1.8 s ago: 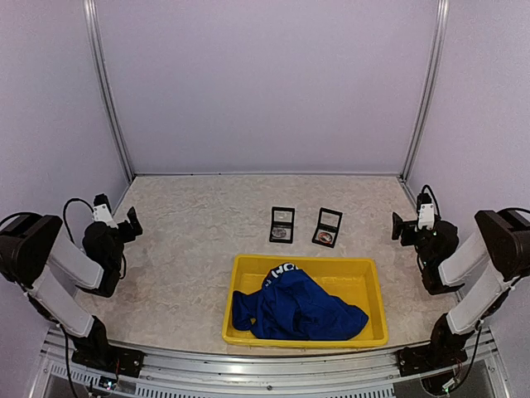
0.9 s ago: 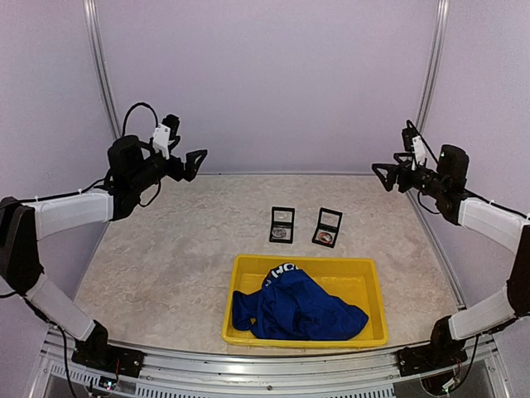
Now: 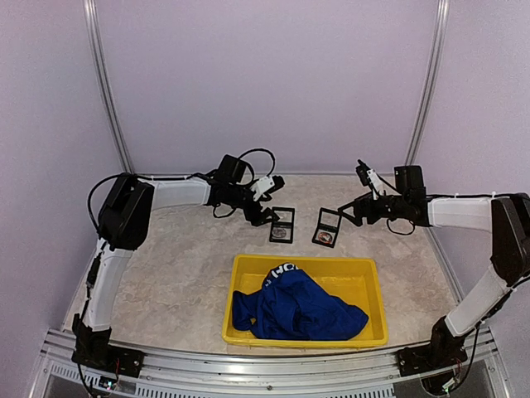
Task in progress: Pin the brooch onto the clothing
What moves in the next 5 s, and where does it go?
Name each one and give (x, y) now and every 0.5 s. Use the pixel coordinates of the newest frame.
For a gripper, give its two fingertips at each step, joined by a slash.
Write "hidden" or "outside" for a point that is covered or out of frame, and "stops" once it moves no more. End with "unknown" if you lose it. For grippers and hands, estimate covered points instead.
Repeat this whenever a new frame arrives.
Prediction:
black hinged display case: (282, 226) (284, 224) (281, 223) (246, 217) (171, 219) (146, 224) (144, 226) (144, 226) (144, 226) (144, 226) hidden
black display case with red brooch: (327, 228) (327, 228) (327, 228) (327, 228) (327, 228) (327, 228) (327, 228) (326, 227) (329, 224) (360, 221) (390, 223)
round silver brooch: (279, 233) (307, 231) (324, 232) (324, 232) (324, 232) (324, 232) (324, 232) (323, 230) (325, 226) (357, 222) (388, 224)
robot's left gripper: (271, 201)/(278, 220) (277, 209)/(279, 216) (275, 212)/(275, 213) (247, 208)/(248, 209) (154, 211)/(156, 211) (130, 219)/(133, 219) (117, 218)/(137, 212) (123, 200)/(146, 195) (129, 203)/(153, 200) (132, 202)/(155, 199) (166, 205)/(191, 206)
robot's right gripper: (338, 211)/(354, 202) (338, 211)/(353, 202) (338, 209)/(354, 200) (323, 213)/(340, 205) (324, 203)/(342, 194) (334, 207)/(351, 199) (338, 219)/(350, 212) (335, 215)/(339, 213) (338, 215)/(339, 214) (367, 212)/(369, 211) (404, 216)/(406, 216)

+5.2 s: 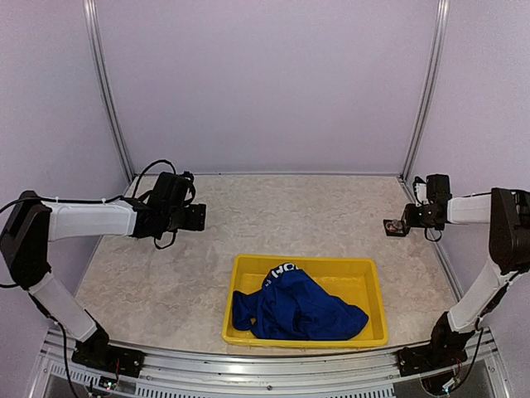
yellow plastic tray: (305, 300) (305, 300) (305, 300) (305, 300) (303, 252) (335, 205) (339, 198) (344, 196) (351, 192) (373, 188) (381, 185)
blue printed T-shirt: (296, 308) (296, 308) (296, 308) (296, 308) (294, 254) (326, 198) (335, 190) (345, 188) (349, 185) (371, 183) (380, 181)
robot's left gripper: (180, 212)/(205, 215) (207, 235)/(231, 241) (204, 233)/(228, 240) (197, 228)/(222, 236) (184, 221)/(210, 226) (178, 218)/(204, 223) (177, 219)/(203, 223) (177, 219)/(203, 223) (175, 220)/(201, 225) stops
robot's right gripper: (409, 217)/(411, 217) (404, 213)/(423, 214) (325, 249)/(332, 230) (323, 268)/(323, 259) (329, 237)/(330, 236) (368, 200)/(370, 201) (372, 208)/(375, 209) (374, 204)/(376, 206) (374, 203)/(375, 205) (372, 201)/(372, 204) (377, 197)/(378, 201)

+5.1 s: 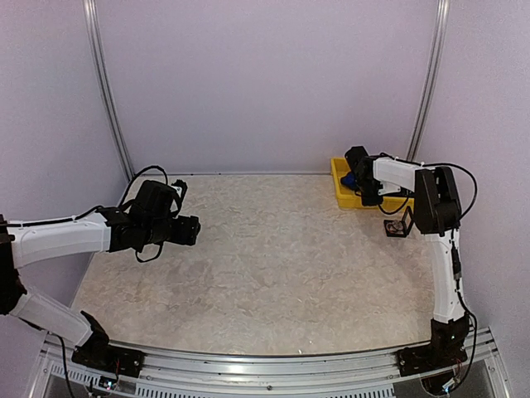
blue printed T-shirt: (380, 181) (382, 182) (383, 182) (369, 190) (308, 221) (246, 252) stops
robot's left gripper: (173, 222)/(199, 227) (173, 221)/(200, 225) (171, 209)/(198, 213) (173, 209)/(200, 213) (163, 195)/(190, 198) (150, 190)/(178, 192) (161, 215)/(188, 217) (165, 223)/(188, 219) (169, 241)/(189, 236) (165, 241)/(185, 235) (180, 240)/(180, 240)
robot's right gripper: (377, 194)/(378, 202) (380, 156)/(394, 174) (376, 145)/(400, 150) (389, 173)/(390, 173) (345, 70)/(346, 69) (279, 209)/(282, 204) (304, 198)/(317, 192) (272, 252)/(282, 244) (283, 267)/(293, 258) (290, 263)/(302, 253) (287, 257)/(300, 247)

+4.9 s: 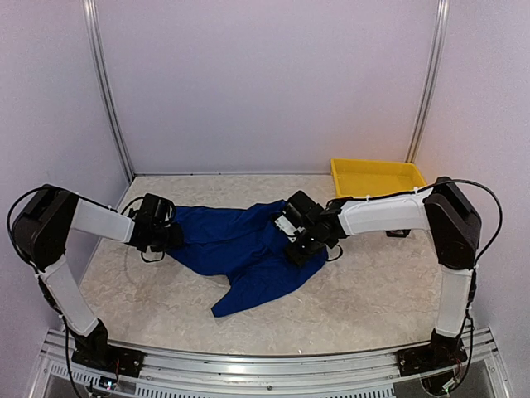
blue printed T-shirt: (244, 252) (244, 252) (247, 251) (249, 250) (250, 246) (249, 236) (275, 139) (269, 195) (267, 234) (266, 249) (262, 260)
robot's left gripper: (178, 240)/(180, 239) (184, 235)/(184, 235) (180, 227)/(181, 227) (178, 223)/(179, 223) (175, 220)/(176, 220) (172, 179)/(173, 179) (171, 65)/(172, 64) (179, 190)/(179, 189) (165, 238)/(165, 238) (152, 257)/(158, 254) (146, 248)/(158, 242)
robot's right gripper: (288, 259)/(300, 249) (286, 258)/(297, 248) (289, 267)/(295, 261) (301, 256)/(301, 255) (325, 226)/(326, 226) (340, 155)/(340, 155) (372, 21)/(373, 21) (346, 173)/(347, 173) (354, 257)/(354, 257) (373, 287)/(378, 286) (350, 258)/(357, 256)

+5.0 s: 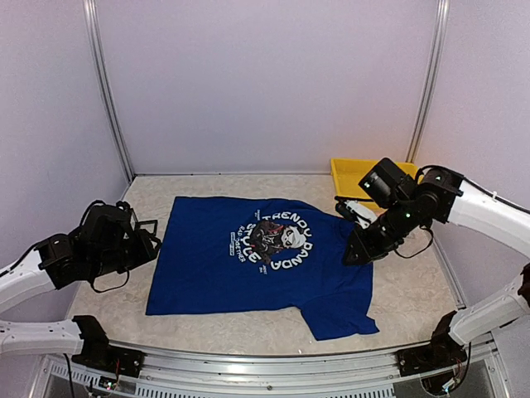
blue printed T-shirt: (262, 261) (262, 261) (260, 273) (258, 285) (258, 285) (258, 284) (258, 282) (256, 283) (252, 288) (248, 293) (248, 292)
robot's left gripper: (149, 249)/(161, 243) (172, 283)/(186, 281) (169, 294)/(183, 291) (173, 237)/(191, 231) (186, 210)/(207, 203) (190, 208)/(211, 202) (188, 204)/(209, 199) (189, 201)/(204, 197) (197, 204)/(198, 204) stops
robot's right gripper: (343, 263)/(349, 261) (306, 328)/(315, 322) (303, 363)/(303, 362) (293, 261)/(306, 256) (310, 244)/(324, 240) (312, 233)/(328, 228) (317, 238)/(317, 238) (311, 234)/(311, 233) (265, 283)/(273, 276) (254, 283)/(264, 271) (278, 257)/(292, 247)

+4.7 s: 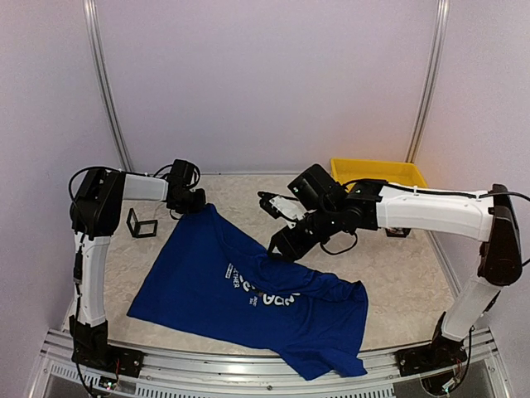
blue printed T-shirt: (248, 293) (248, 292) (248, 292) (251, 289) (256, 284) (260, 279) (259, 279) (260, 275) (260, 274) (260, 274) (262, 270)
robot's left gripper: (200, 207)/(201, 207) (201, 207)/(201, 207) (200, 209)/(200, 209) (195, 211)/(196, 211) (192, 208)/(193, 208) (188, 208)/(188, 208) (180, 209)/(181, 209) (170, 209)/(178, 208) (171, 194)/(182, 193) (181, 213)/(190, 212) (177, 213)/(185, 211)
robot's right gripper: (269, 255)/(282, 245) (277, 264)/(289, 254) (278, 248)/(281, 245) (296, 207)/(296, 207) (297, 188)/(298, 188) (282, 192)/(298, 182) (309, 203)/(310, 203) (315, 201)/(315, 201) (312, 191)/(312, 191) (315, 219)/(315, 219) (318, 216)/(318, 216)

